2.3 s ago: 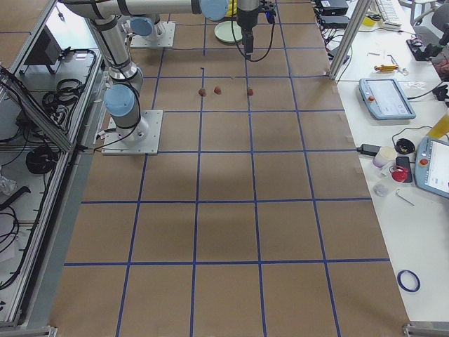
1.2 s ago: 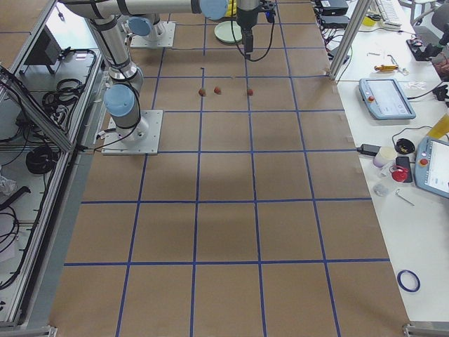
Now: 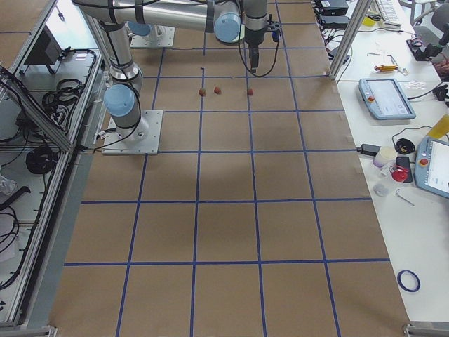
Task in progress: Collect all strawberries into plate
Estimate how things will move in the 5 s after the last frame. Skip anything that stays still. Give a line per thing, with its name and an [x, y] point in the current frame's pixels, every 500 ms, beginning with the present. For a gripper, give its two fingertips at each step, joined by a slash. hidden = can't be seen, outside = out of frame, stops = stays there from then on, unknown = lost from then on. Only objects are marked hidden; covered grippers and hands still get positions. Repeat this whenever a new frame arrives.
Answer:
red strawberry: [250, 91] [250, 91] [250, 91] [250, 91] [247, 80] [240, 65] [230, 56] hidden hidden hidden [229, 52]
robot's right gripper: [251, 58]/[253, 72] [253, 80]/[253, 94] [252, 85]/[251, 97] [250, 87]/[249, 97] [252, 83]/[251, 87] [239, 61]/[238, 65] [231, 56]/[230, 61] [236, 56]/[233, 68] [234, 78]/[233, 90] [219, 83]/[217, 95] [217, 83]/[216, 94]

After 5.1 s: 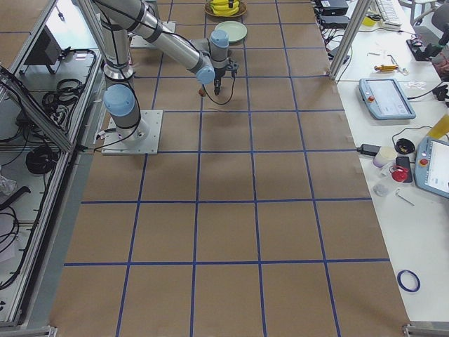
red strawberry: [217, 90] [223, 80] [229, 71] [234, 64] [237, 63] [239, 62] [239, 62] [239, 62] [239, 62] [239, 62] hidden
red strawberry: [202, 92] [202, 92] [202, 92] [202, 92] [202, 92] [202, 92] [205, 90] [215, 82] [220, 77] [224, 73] [224, 72]
robot's right gripper: [217, 85]/[217, 94] [225, 80]/[225, 85] [226, 61]/[225, 65] [227, 56]/[225, 66] [218, 76]/[216, 86] [205, 87]/[204, 97] [203, 89]/[202, 95] [218, 79]/[217, 83] [225, 67]/[224, 71] [227, 61]/[224, 72] [231, 69]/[228, 81]

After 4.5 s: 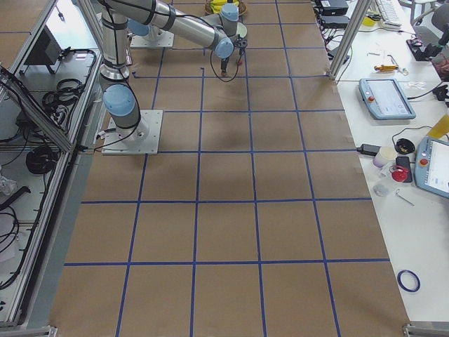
robot's left gripper: [231, 1]/[230, 10] [231, 1]/[230, 10] [231, 1]/[229, 10] [233, 9]/[233, 18] [228, 33]/[227, 42] [227, 41]/[227, 50] [231, 47]/[231, 53] [231, 50]/[231, 55] [234, 44]/[233, 48] [232, 30]/[232, 34] [232, 26]/[230, 35]
robot's right gripper: [227, 61]/[224, 72] [232, 71]/[229, 82] [242, 74]/[241, 88] [254, 55]/[253, 70] [248, 52]/[247, 67] stops

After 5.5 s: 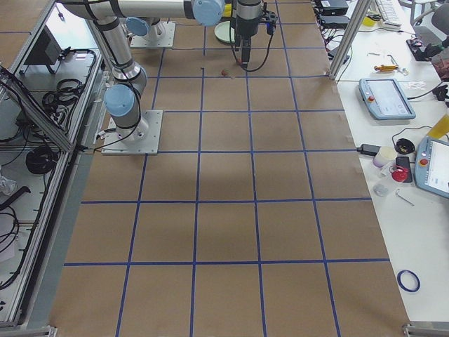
robot's left gripper: [236, 41]/[237, 51] [238, 56]/[239, 64] [238, 60]/[238, 65] [243, 48]/[243, 51] [237, 29]/[236, 33] [230, 29]/[230, 33] [235, 36]/[236, 46] [231, 53]/[233, 63] [226, 66]/[227, 72] stops

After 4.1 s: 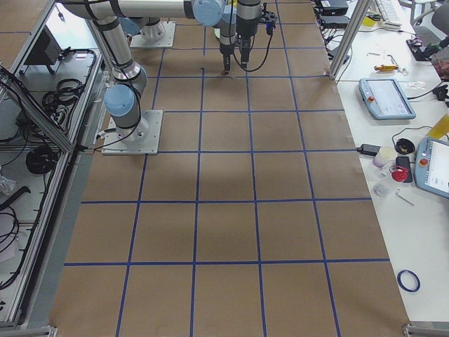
red strawberry: [226, 72] hidden hidden hidden hidden [221, 32] stops
robot's left gripper: [226, 66]/[227, 73] [225, 68]/[226, 75] [228, 66]/[228, 70] [235, 40]/[235, 44] [228, 27]/[227, 30] [229, 20]/[227, 26] [239, 3]/[237, 12] outside outside stops
robot's right gripper: [244, 52]/[244, 67] [244, 52]/[244, 67] [244, 52]/[244, 67] [244, 52]/[244, 67] [245, 52]/[244, 67] [245, 52]/[244, 67] [245, 52]/[244, 67] [245, 52]/[244, 67] [244, 47]/[244, 62] [241, 43]/[241, 58] [249, 44]/[253, 58]

